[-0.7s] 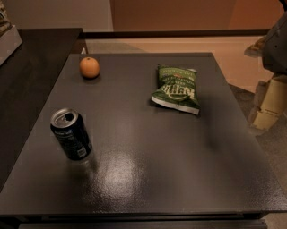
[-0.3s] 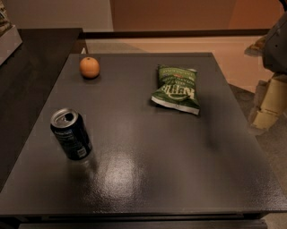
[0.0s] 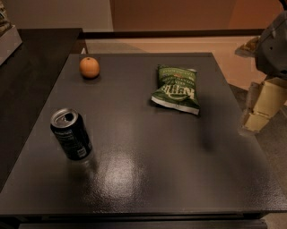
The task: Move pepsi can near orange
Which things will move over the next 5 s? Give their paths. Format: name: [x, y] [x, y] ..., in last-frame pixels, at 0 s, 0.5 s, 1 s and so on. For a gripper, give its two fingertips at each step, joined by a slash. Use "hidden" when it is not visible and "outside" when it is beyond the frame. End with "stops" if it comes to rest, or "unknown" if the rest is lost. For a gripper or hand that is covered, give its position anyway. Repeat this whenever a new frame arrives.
dark blue pepsi can: [71, 134] [71, 134] [71, 134] [71, 134] [71, 134] [71, 134] [71, 134] [72, 134] [74, 128] [80, 111] [94, 80]
robot gripper: [244, 133]/[237, 52] [210, 144]/[200, 61] [174, 156]/[161, 71] [137, 162]/[126, 78] [108, 163]/[101, 83] [89, 161]/[84, 87] [80, 161]/[76, 89] [73, 155]/[68, 105] [71, 141]/[70, 105] [76, 121]/[78, 90] [88, 89]/[91, 64]

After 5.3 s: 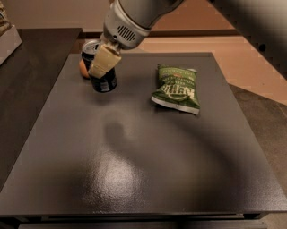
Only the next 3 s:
dark blue pepsi can: [99, 66] [100, 58] [102, 56] [104, 60] [105, 64] [106, 68] [109, 69]
robot gripper: [93, 74]/[96, 51] [93, 66]/[97, 45] [95, 62]/[99, 43] [98, 65]/[102, 47] [99, 69]/[103, 51] [98, 72]/[104, 52] [95, 78]/[104, 48]

